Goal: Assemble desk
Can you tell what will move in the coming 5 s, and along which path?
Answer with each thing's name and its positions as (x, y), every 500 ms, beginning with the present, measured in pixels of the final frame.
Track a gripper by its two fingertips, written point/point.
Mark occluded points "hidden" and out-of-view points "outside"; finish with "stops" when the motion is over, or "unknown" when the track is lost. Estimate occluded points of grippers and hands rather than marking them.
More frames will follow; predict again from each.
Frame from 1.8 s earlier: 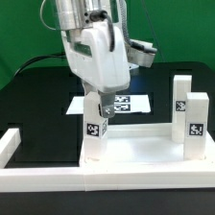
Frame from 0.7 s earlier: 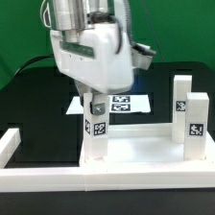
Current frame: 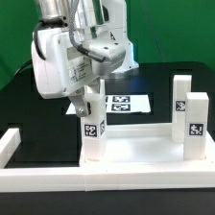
gripper: (93, 109)/(86, 114) (94, 107)/(105, 117) (82, 109)/(114, 114) (83, 110)/(110, 113) (86, 110)/(93, 114) (95, 110)/(89, 117) (91, 107)/(99, 119) (83, 109)/(106, 117) (80, 110)/(115, 114) (89, 110)/(100, 114) (100, 110)/(97, 116)

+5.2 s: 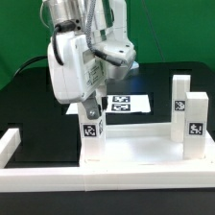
gripper: (101, 110)/(96, 116) (96, 105)/(111, 116) (81, 108)/(112, 113) (75, 112)/(100, 113) (80, 111)/(92, 115) (84, 110)/(84, 116) (93, 109)/(84, 115) (91, 104)/(86, 116) (86, 105)/(101, 117) (83, 112)/(116, 117) (88, 114)/(100, 117)

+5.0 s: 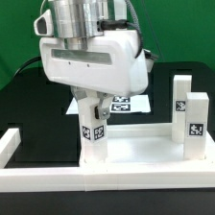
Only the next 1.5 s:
gripper: (88, 114)/(100, 117) (90, 112)/(92, 118) (97, 112)/(89, 119) (102, 104)/(88, 118)

